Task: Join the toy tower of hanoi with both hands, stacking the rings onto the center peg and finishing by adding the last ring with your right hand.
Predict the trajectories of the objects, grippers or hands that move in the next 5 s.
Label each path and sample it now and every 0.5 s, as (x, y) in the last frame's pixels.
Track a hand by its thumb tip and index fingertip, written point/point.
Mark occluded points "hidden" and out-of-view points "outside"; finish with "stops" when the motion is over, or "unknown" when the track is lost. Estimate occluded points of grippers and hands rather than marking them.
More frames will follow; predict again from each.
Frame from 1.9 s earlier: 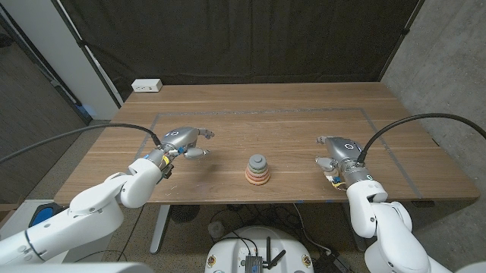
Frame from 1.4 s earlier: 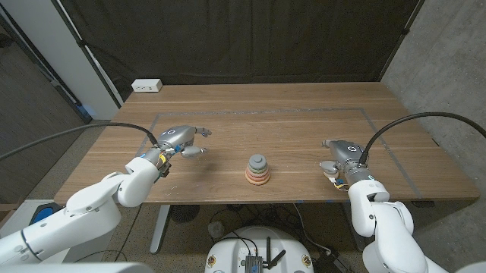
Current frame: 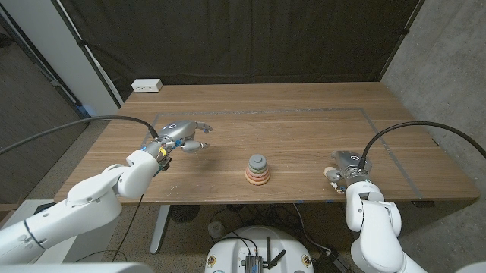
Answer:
small beige ring: (330, 172) (330, 172) (330, 172) (330, 172) (330, 172) (330, 172) (330, 172) (329, 172) (330, 167) (330, 162) (325, 157)
right robot hand: (326, 172)/(332, 158) (327, 175)/(333, 161) (327, 177)/(333, 164) (327, 177)/(333, 164) (327, 177)/(332, 165) (327, 177)/(332, 165) (326, 177)/(331, 165) (325, 176)/(331, 164) (326, 172)/(332, 160) (326, 167)/(332, 155) (322, 162)/(328, 149)

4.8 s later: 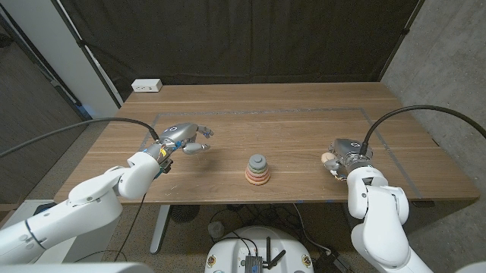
small beige ring: (328, 159) (321, 155) (312, 152) (302, 150) (291, 148) (281, 146) (270, 144) (261, 145) (254, 148) (254, 151) (255, 154)
right robot hand: (324, 164)/(330, 151) (319, 161)/(323, 147) (311, 158)/(314, 144) (302, 157)/(302, 142) (293, 156)/(291, 141) (283, 154)/(279, 139) (272, 152)/(268, 137) (264, 153)/(259, 138) (257, 155)/(251, 140) (257, 158)/(251, 143) (258, 160)/(252, 145)

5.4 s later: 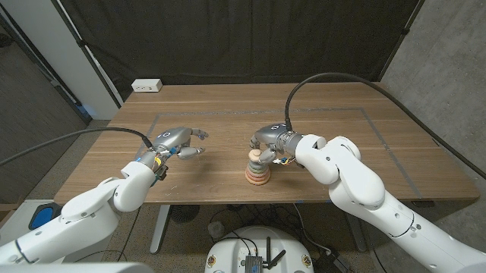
right robot hand: (258, 161)/(252, 147) (259, 162)/(252, 149) (259, 163)/(253, 150) (258, 164)/(252, 150) (258, 163)/(252, 150) (258, 163)/(252, 150) (259, 164)/(253, 150) (259, 165)/(253, 150) (260, 163)/(253, 147) (265, 160)/(259, 143) (280, 154)/(276, 137)

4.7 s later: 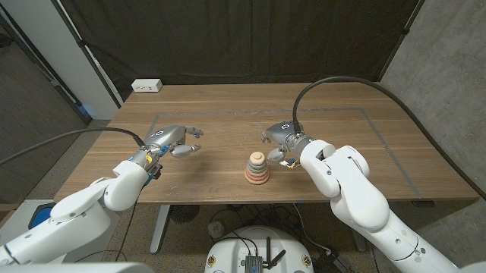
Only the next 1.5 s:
left robot hand: (200, 146)/(203, 133) (203, 143)/(204, 129) (206, 140)/(206, 126) (209, 138)/(208, 124)
right robot hand: (268, 158)/(263, 141) (288, 151)/(284, 134) (302, 147)/(300, 131) (315, 144)/(314, 130)

